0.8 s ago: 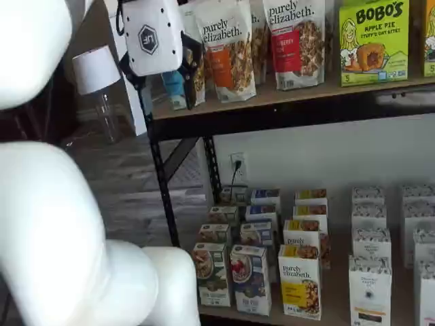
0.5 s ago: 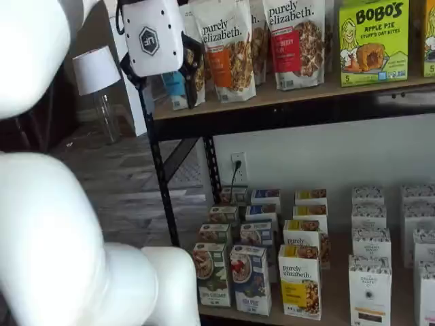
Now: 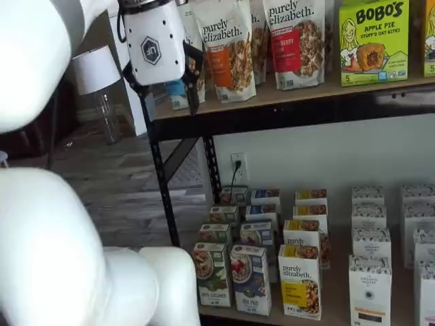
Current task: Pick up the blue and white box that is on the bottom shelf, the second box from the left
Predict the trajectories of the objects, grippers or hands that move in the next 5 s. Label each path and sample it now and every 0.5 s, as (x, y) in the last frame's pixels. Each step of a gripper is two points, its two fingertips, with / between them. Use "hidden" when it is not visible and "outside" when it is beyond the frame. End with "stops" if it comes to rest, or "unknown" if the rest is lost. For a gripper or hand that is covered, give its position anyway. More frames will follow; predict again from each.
gripper: (153, 114)/(192, 109) (161, 131)/(199, 126) (171, 150)/(207, 145) (178, 167)/(213, 163) (185, 188)/(218, 186) (187, 203)/(220, 202) (189, 215)/(220, 215) (189, 223)/(220, 224) (191, 229)/(222, 231) (191, 236)/(220, 238) (192, 242)/(220, 244)

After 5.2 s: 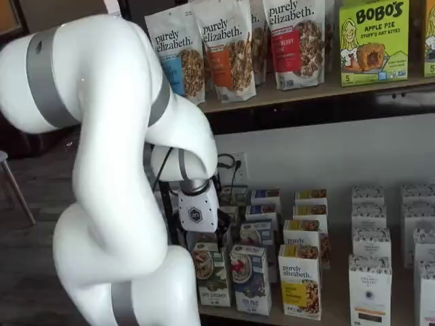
gripper: (192, 244)/(221, 246) (193, 252)/(221, 254) (194, 257)/(222, 259) (196, 257)/(223, 259) (200, 254)/(227, 255) (203, 251)/(229, 252) (203, 253)/(230, 254) (208, 260)/(234, 261) (210, 261)/(236, 262) (214, 259)/(240, 260) (217, 257)/(242, 257)

